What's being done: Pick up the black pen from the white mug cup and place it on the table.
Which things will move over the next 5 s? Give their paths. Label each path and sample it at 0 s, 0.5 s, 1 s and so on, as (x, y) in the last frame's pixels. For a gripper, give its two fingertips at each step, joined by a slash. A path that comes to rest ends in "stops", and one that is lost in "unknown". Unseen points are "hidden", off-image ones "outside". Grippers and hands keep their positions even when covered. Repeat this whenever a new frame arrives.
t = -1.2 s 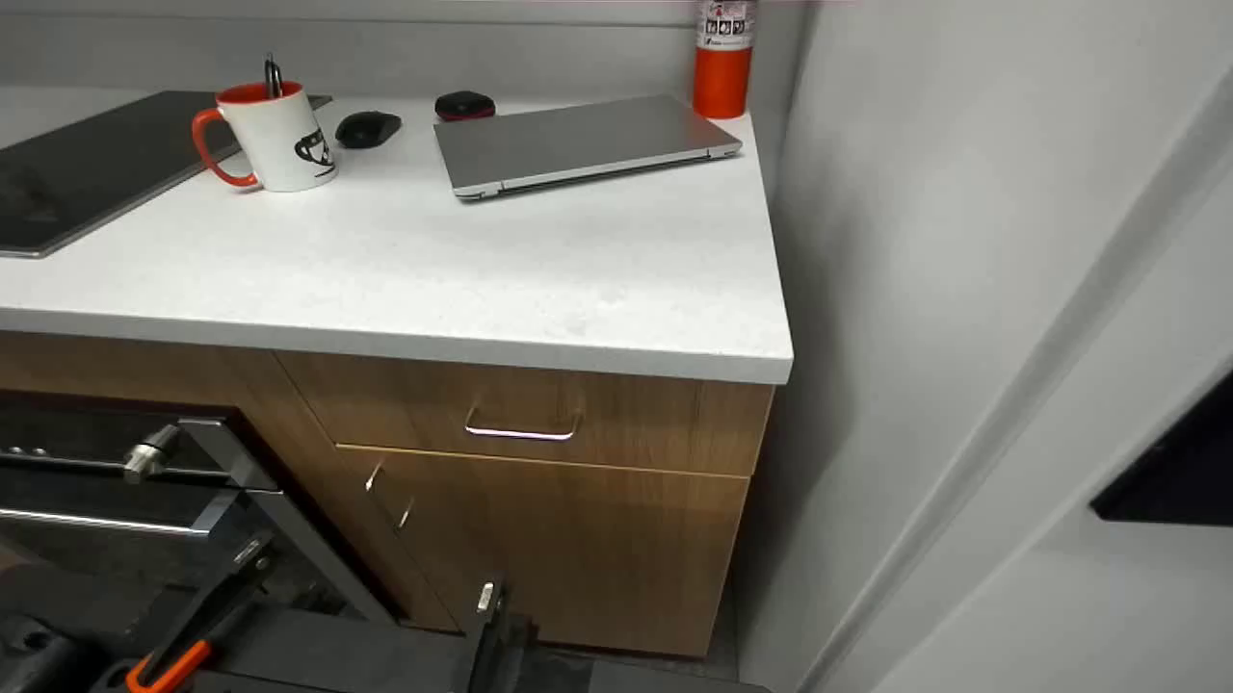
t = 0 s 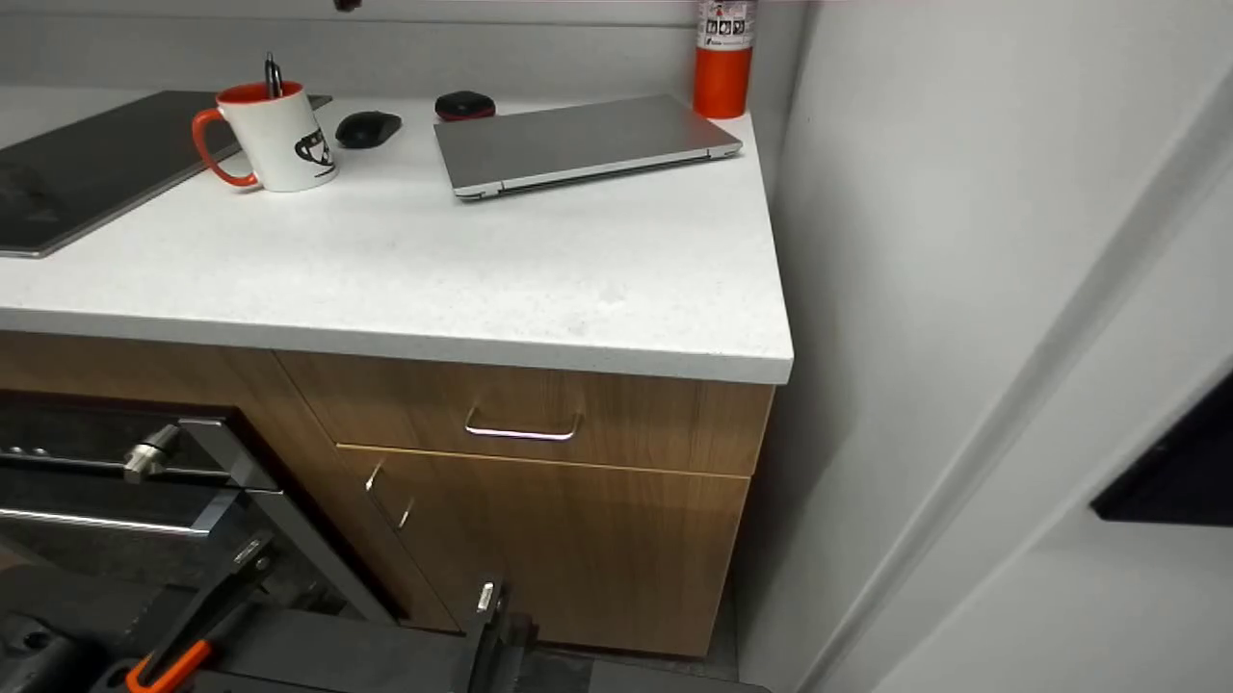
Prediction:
black pen: (285, 116) (285, 116) (285, 116) (285, 116) (285, 116) (285, 116) (285, 116) (285, 116) (285, 116) (276, 103) (254, 44)
black robot gripper: (229, 0)/(347, 10) (221, 0)/(336, 22) (209, 15)/(325, 40) (198, 27)/(309, 50) (195, 33)/(301, 53) (202, 32)/(303, 48) (209, 37)/(300, 50) (236, 63)/(313, 72) (263, 74)/(295, 79) (267, 63)/(280, 66) outside

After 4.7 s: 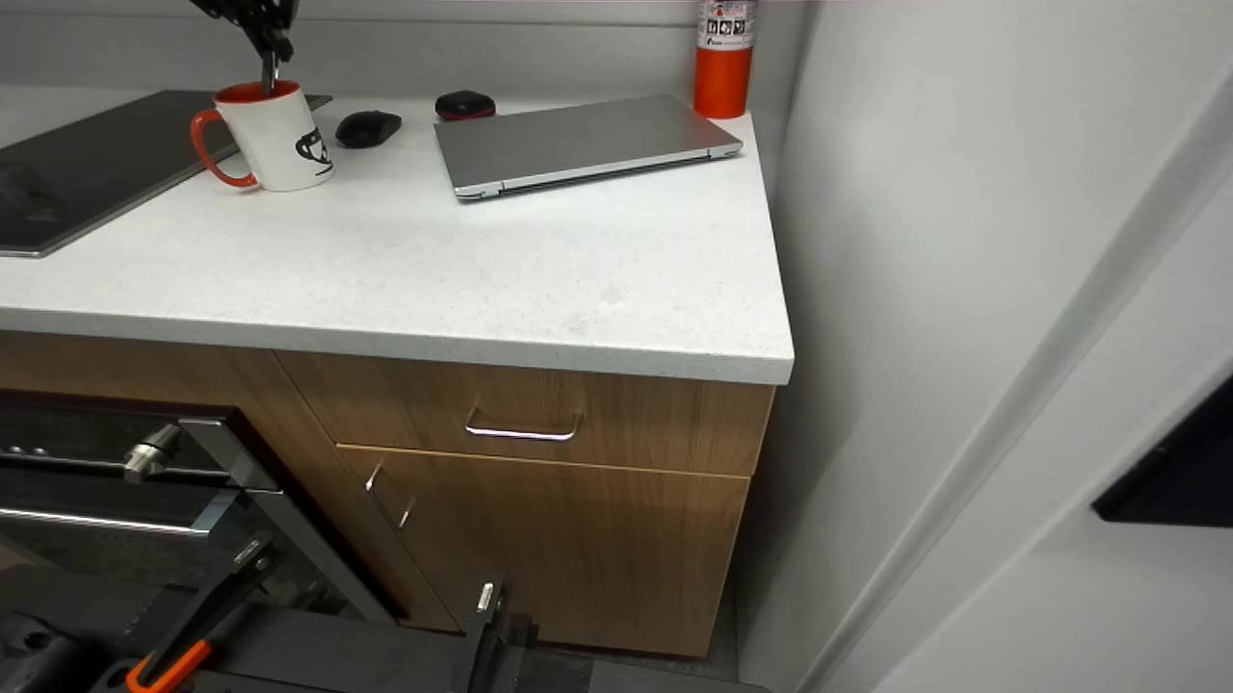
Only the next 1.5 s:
black pen: (270, 94) (248, 9) (335, 64) (380, 171)
black robot gripper: (266, 56)/(277, 58) outside (329, 12)/(341, 13) (387, 142)/(399, 142)

